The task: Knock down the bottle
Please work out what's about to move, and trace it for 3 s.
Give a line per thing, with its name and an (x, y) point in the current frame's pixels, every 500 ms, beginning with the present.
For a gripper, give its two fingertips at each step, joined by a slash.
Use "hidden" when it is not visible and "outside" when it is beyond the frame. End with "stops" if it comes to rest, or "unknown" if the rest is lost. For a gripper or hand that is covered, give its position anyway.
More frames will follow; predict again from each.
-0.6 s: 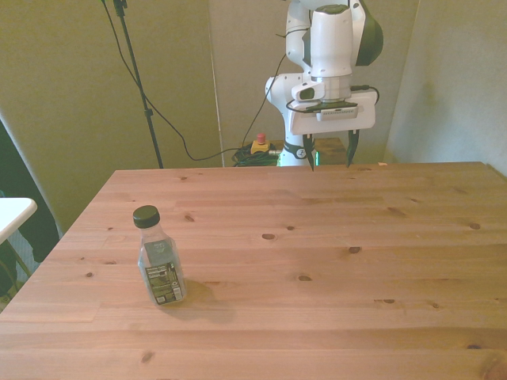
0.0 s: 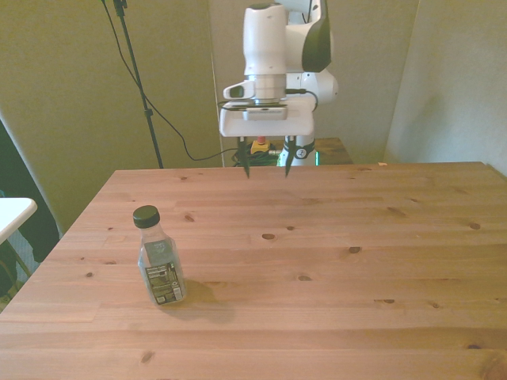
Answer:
clear plastic bottle with dark cap: (160, 260) (160, 260) (160, 260) (160, 260) (160, 260) (160, 263) (165, 276)
robot gripper: (249, 177)/(286, 177) (187, 186)/(229, 186) (149, 195)/(187, 196) (146, 206)/(168, 207) (143, 217)/(148, 217) (144, 224)/(147, 224) (147, 250)/(151, 250)

